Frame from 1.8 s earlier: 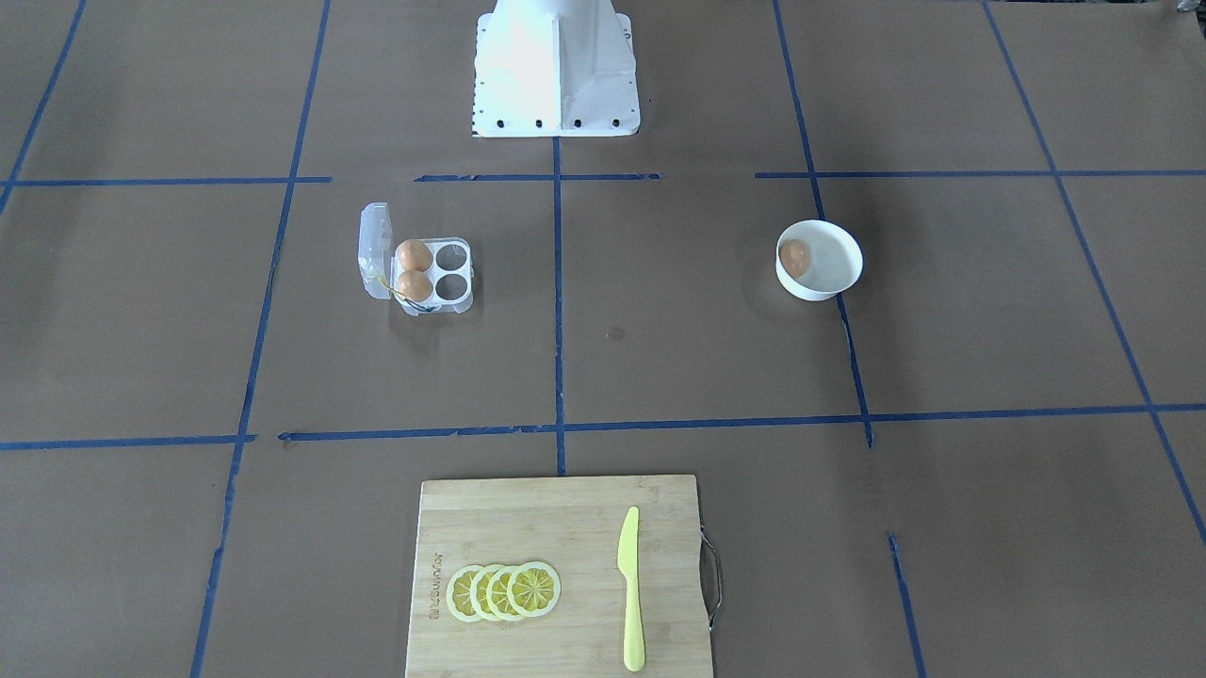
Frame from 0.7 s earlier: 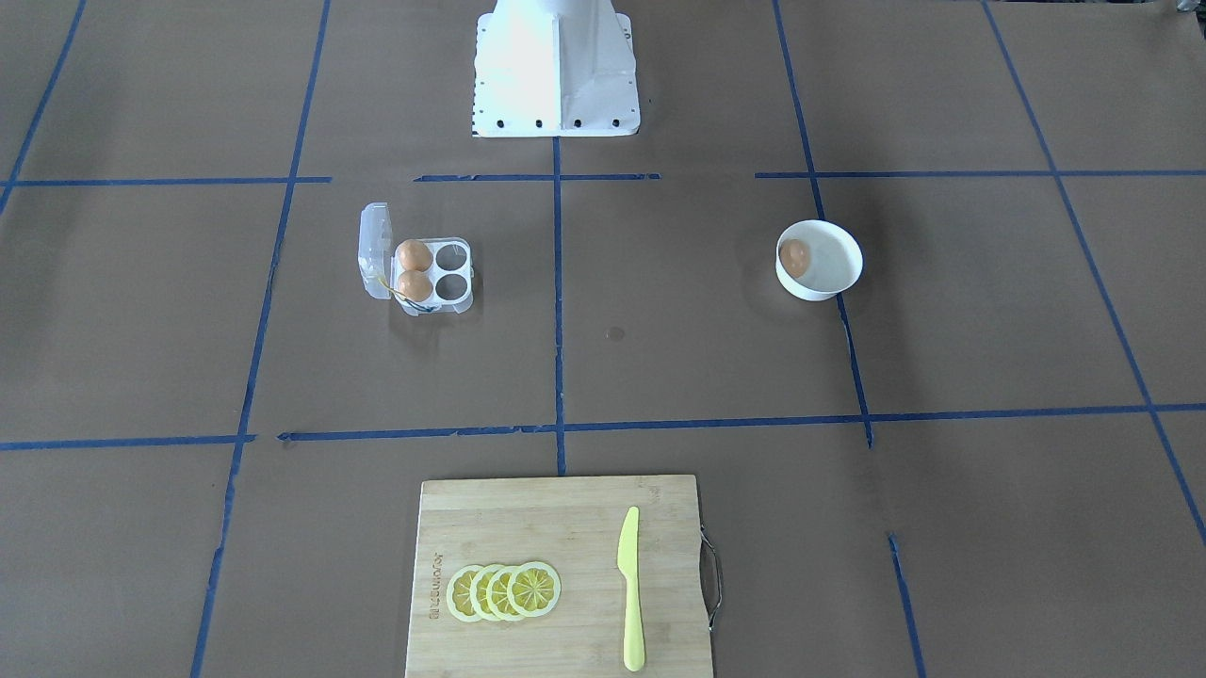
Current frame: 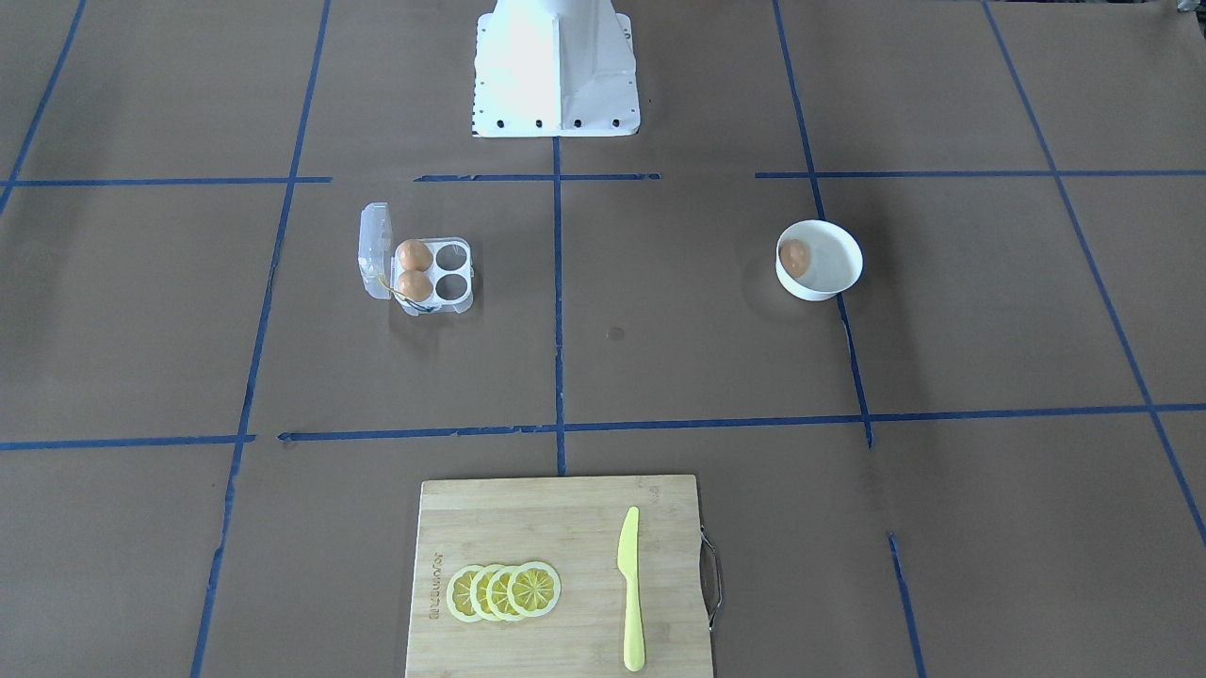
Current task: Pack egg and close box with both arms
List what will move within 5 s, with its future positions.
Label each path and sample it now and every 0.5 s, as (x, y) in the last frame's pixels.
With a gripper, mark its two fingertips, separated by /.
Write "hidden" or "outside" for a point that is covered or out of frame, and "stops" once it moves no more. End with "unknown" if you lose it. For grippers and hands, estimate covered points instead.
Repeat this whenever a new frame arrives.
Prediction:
brown egg: (795, 258) (795, 258) (795, 258) (795, 258) (795, 258) (795, 258) (795, 258) (796, 259) (801, 261) (813, 263) (824, 266)
robot's left gripper: outside (1194, 306)/(1117, 259) (1042, 296)/(975, 259) (906, 273)/(858, 251) (861, 269)/(819, 256) (846, 265)/(805, 254) (829, 258)/(789, 247) (822, 262)/(782, 251) (818, 270)/(778, 259) (812, 271)/(782, 262) (825, 272)/(796, 261)

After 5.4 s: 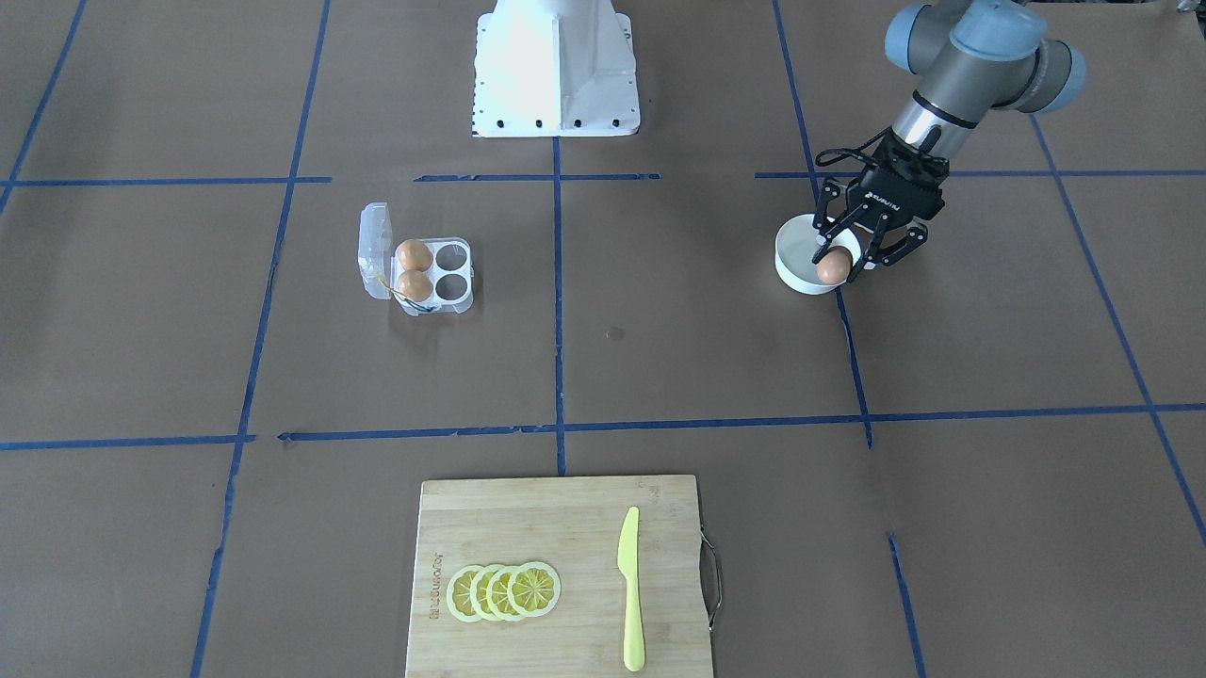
brown egg: (833, 267) (725, 252) (618, 237) (518, 234) (461, 245) (453, 248) stops
robot's left gripper: (844, 278)/(815, 263) (745, 279)/(717, 253) (629, 259)/(608, 228) (527, 253)/(510, 226) (468, 262)/(451, 236) (444, 266)/(429, 240) (441, 261)/(425, 235) (448, 264)/(423, 221) (462, 276)/(430, 223) (572, 322)/(530, 272) (816, 375)/(750, 328)

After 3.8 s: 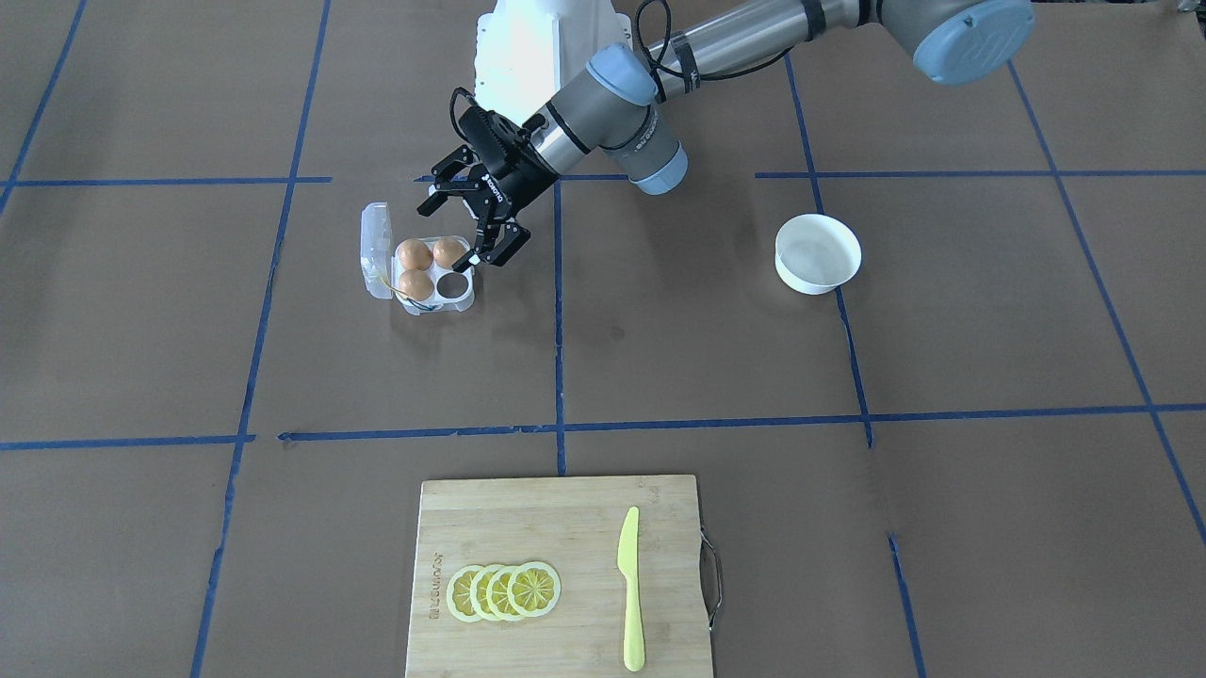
robot's left gripper: (454, 269)/(423, 217) (522, 307)/(484, 255) (725, 355)/(667, 309) (1070, 401)/(979, 362) outside outside outside outside outside stops
robot's right gripper: outside outside outside outside outside outside outside (97, 256)/(35, 268) (250, 272)/(250, 272) (384, 266)/(384, 266) (403, 267)/(403, 267)

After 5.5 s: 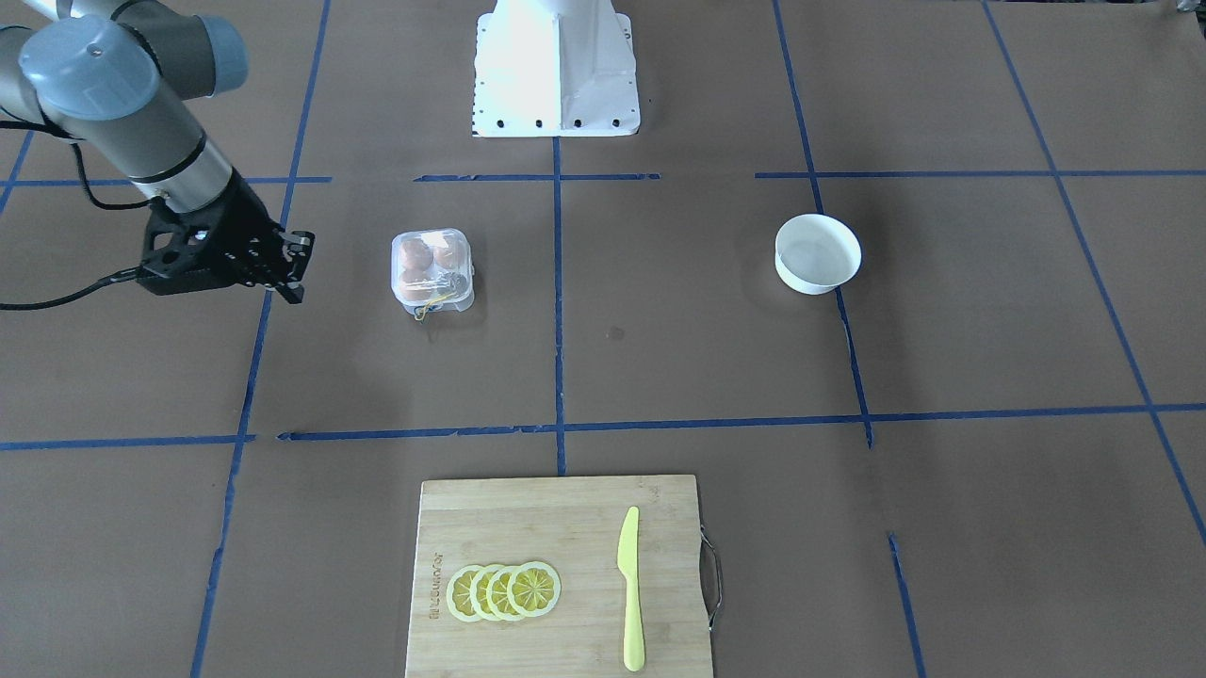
robot's right gripper: (305, 297)/(305, 297) (121, 312)/(112, 314) outside outside outside stops

